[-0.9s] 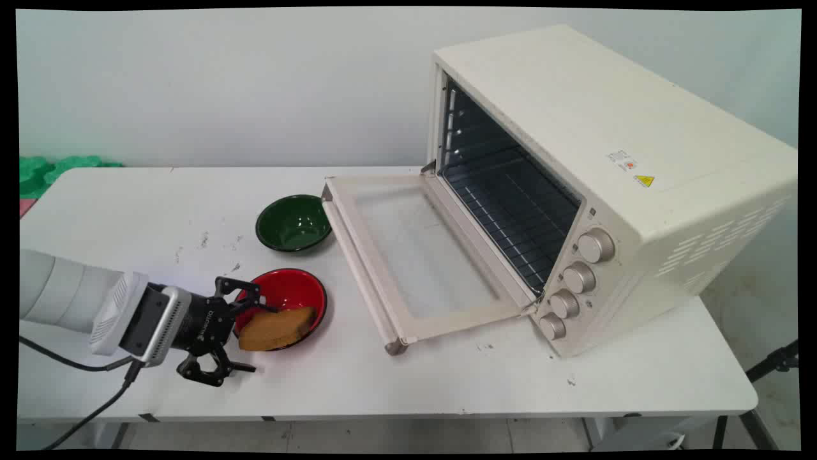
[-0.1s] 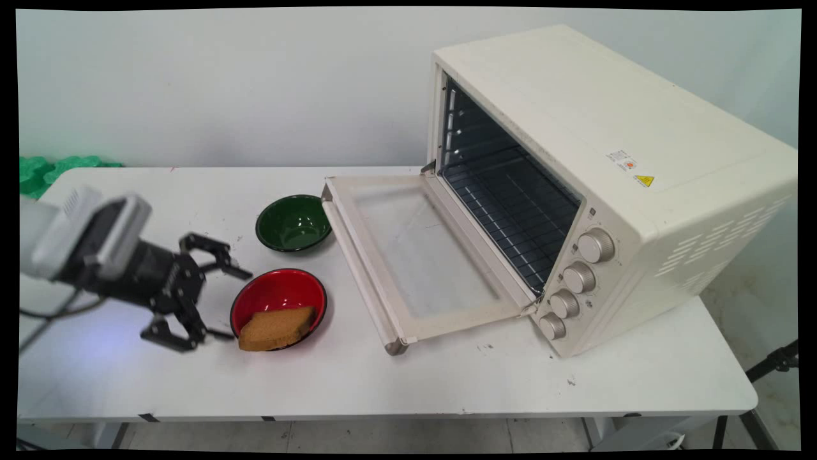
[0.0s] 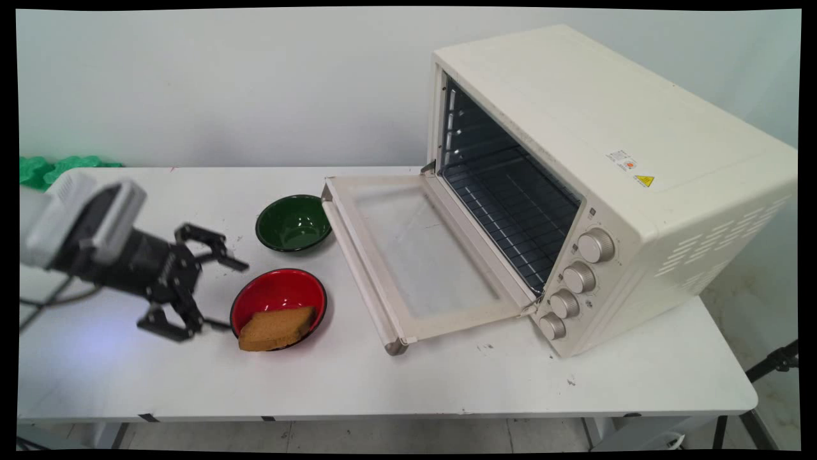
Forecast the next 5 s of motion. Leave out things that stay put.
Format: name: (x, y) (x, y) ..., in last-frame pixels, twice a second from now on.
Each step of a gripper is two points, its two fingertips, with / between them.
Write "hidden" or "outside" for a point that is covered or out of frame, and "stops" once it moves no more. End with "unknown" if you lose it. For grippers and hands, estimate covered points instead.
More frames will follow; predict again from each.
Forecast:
black robot gripper: (248, 267)/(230, 328) (219, 229)/(209, 280) (204, 216)/(199, 261) (210, 214)/(208, 258) (245, 221)/(248, 263) (283, 228)/(291, 267) (313, 239)/(326, 273) (327, 255)/(335, 274) (338, 263)/(340, 268) (342, 262)/(344, 266) (347, 256)/(349, 260)

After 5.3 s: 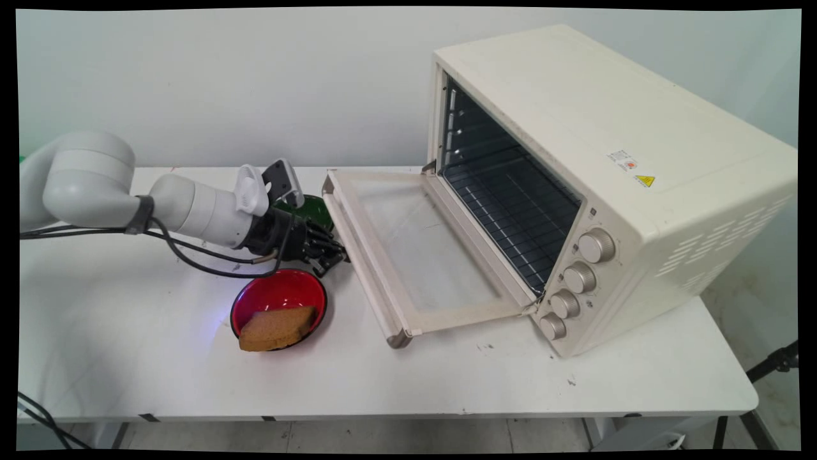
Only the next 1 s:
oven door with glass window: (417, 250) (422, 241) (439, 218)
black robot gripper: (350, 253)/(351, 257) (356, 235)/(357, 239) (373, 195)/(374, 201)

